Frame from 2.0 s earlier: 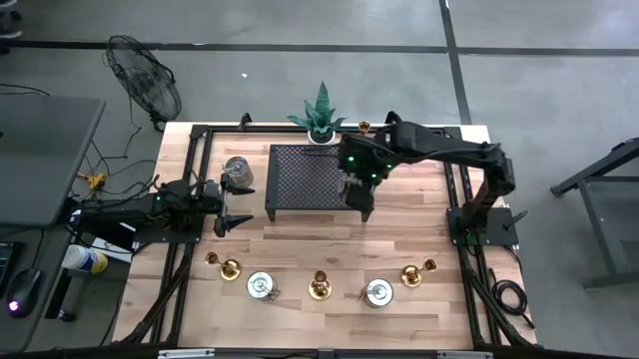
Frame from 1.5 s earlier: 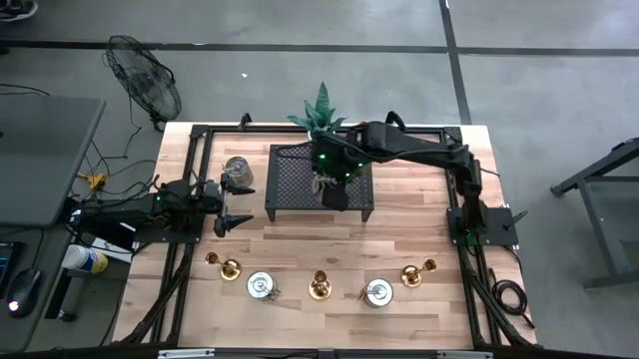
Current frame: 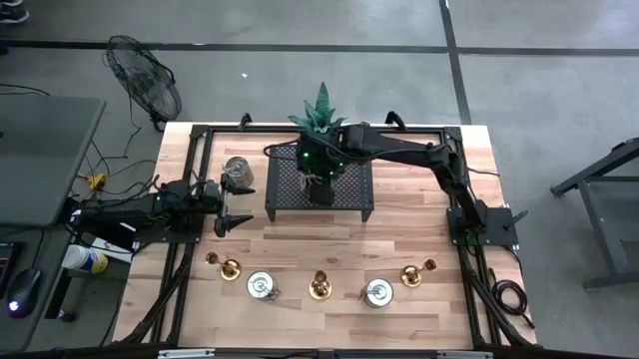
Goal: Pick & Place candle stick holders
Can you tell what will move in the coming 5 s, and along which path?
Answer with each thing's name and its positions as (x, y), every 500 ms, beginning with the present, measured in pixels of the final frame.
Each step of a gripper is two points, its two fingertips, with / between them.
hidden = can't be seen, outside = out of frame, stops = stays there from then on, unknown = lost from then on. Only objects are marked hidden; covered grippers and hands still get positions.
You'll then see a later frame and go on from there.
robot's right gripper: (314, 191)/(318, 168) (314, 191)/(318, 168) (314, 189)/(319, 165) (310, 183)/(315, 159) (316, 176)/(321, 151) (324, 182)/(326, 164) (334, 184)/(334, 184) (334, 191)/(334, 191) (335, 195)/(335, 195) (340, 192)/(340, 192) (338, 190)/(338, 190)

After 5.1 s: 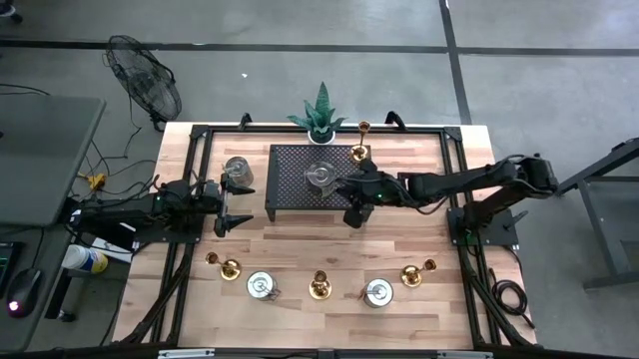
clear glass jar: (319, 178) (318, 175) (307, 165) (305, 163) (304, 161) (301, 158) stops
robot's right gripper: (336, 191)/(336, 191) (325, 188)/(325, 188) (312, 177)/(312, 177) (312, 177)/(312, 177) (313, 176)/(313, 176) (301, 172)/(301, 172) (299, 179)/(299, 179) (314, 176)/(314, 176) (312, 168)/(312, 168) (313, 167)/(313, 167) (335, 186)/(335, 186)

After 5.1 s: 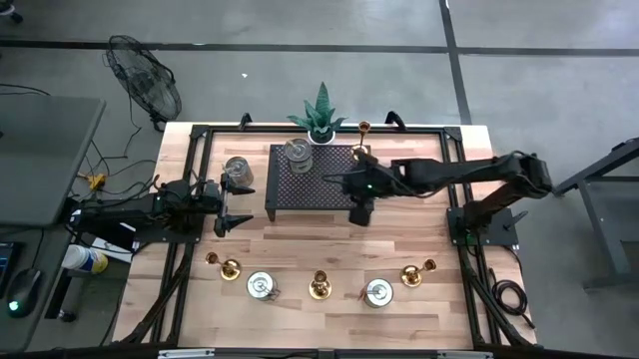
gold candlestick holder: (416, 273) (416, 273) (416, 273) (416, 274) (412, 279) (408, 282) (407, 283) (407, 283) (407, 284) (407, 284) (404, 278)
robot's right gripper: (343, 191)/(343, 191) (393, 211)/(394, 201) (427, 240)/(425, 218) (440, 264)/(435, 241) (425, 282)/(422, 262) (420, 280)/(416, 261) (415, 281)/(410, 264) (410, 289)/(404, 272) (408, 286)/(404, 277) (407, 281)/(407, 281) (405, 280)/(403, 274)

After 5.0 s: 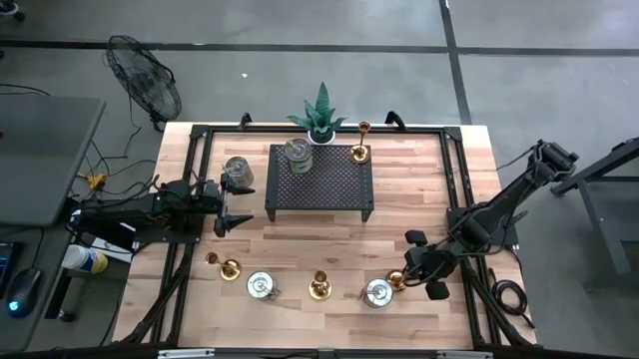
gold candlestick holder: (404, 278) (404, 278) (404, 278) (404, 272) (403, 240) (399, 211) (385, 194) (372, 178) (361, 164) stops
robot's right gripper: (405, 280)/(403, 274) (402, 282)/(398, 272) (400, 278)/(399, 275) (399, 274)/(399, 274) (400, 243)/(400, 242) (397, 202)/(397, 201) (380, 167)/(380, 167) (367, 155)/(367, 154) (360, 153)/(361, 153) stops

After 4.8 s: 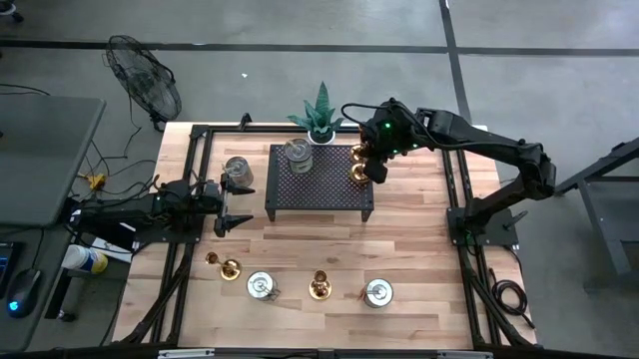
robot's right gripper: (359, 154)/(360, 153) (359, 156)/(359, 156) (358, 157)/(358, 156) (356, 157)/(356, 156) (356, 158)/(356, 157) (357, 160)/(358, 154) (367, 163)/(371, 153) (384, 179)/(386, 169) (399, 215)/(400, 205) (389, 246)/(386, 232) (357, 266)/(353, 247)

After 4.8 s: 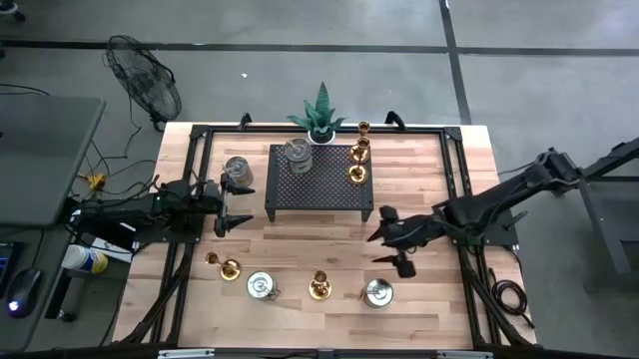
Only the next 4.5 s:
gold candlestick holder: (319, 286) (319, 286) (319, 286) (319, 286) (319, 286) (319, 285) (319, 285) (327, 276) (339, 258) (352, 236)
robot's right gripper: (372, 260)/(367, 242) (341, 274)/(338, 254) (325, 285)/(323, 265) (317, 288)/(316, 269) (317, 285)/(316, 275) (315, 283)/(314, 278) (315, 281)/(315, 280) (317, 272)/(317, 272) (334, 255)/(334, 255) (352, 227)/(352, 227)

